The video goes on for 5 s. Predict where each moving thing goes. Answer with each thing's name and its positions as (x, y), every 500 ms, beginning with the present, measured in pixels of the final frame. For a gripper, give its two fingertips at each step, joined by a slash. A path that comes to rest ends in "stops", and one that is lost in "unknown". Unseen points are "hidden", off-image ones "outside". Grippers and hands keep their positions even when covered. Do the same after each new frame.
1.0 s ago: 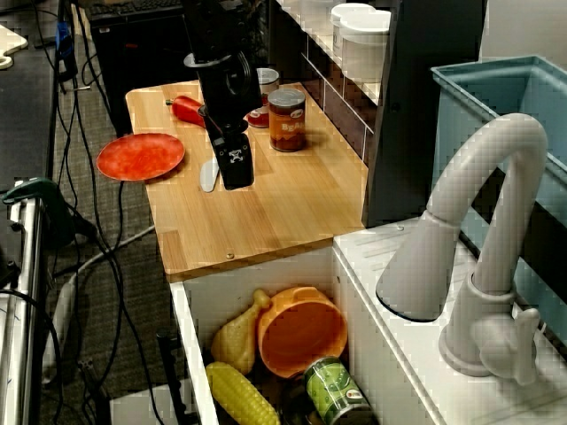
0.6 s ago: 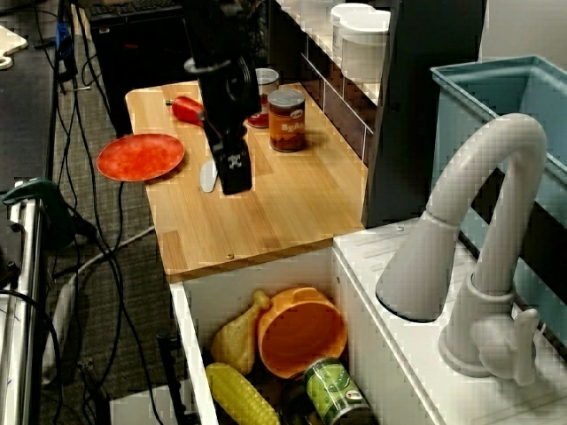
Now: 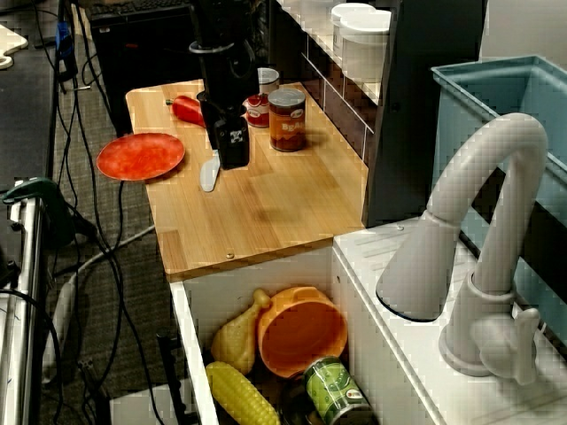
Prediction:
black robot gripper: (220, 147)/(236, 166) (209, 120)/(233, 132) (203, 131)/(233, 141) (213, 130)/(243, 142) (212, 123)/(242, 135) (208, 121)/(239, 134) (208, 124)/(240, 138) (208, 133)/(239, 149) (206, 144)/(237, 161) stops

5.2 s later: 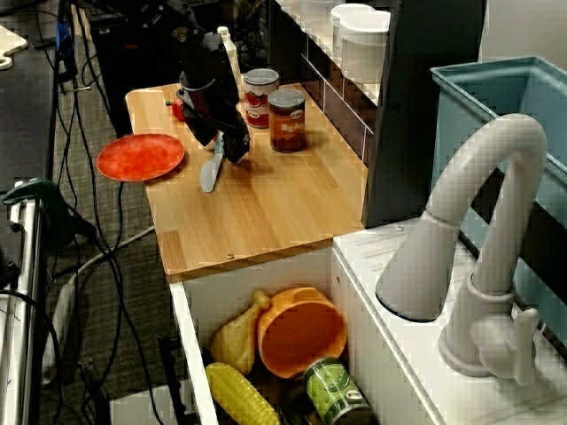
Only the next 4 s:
black robot gripper: (206, 144)/(236, 161) (209, 147)/(237, 162) (219, 149)/(237, 159) (222, 149)/(235, 157) (221, 149)/(231, 156) (218, 137)/(233, 143) (205, 136)/(227, 145) (194, 143)/(220, 155) (197, 139)/(222, 150)

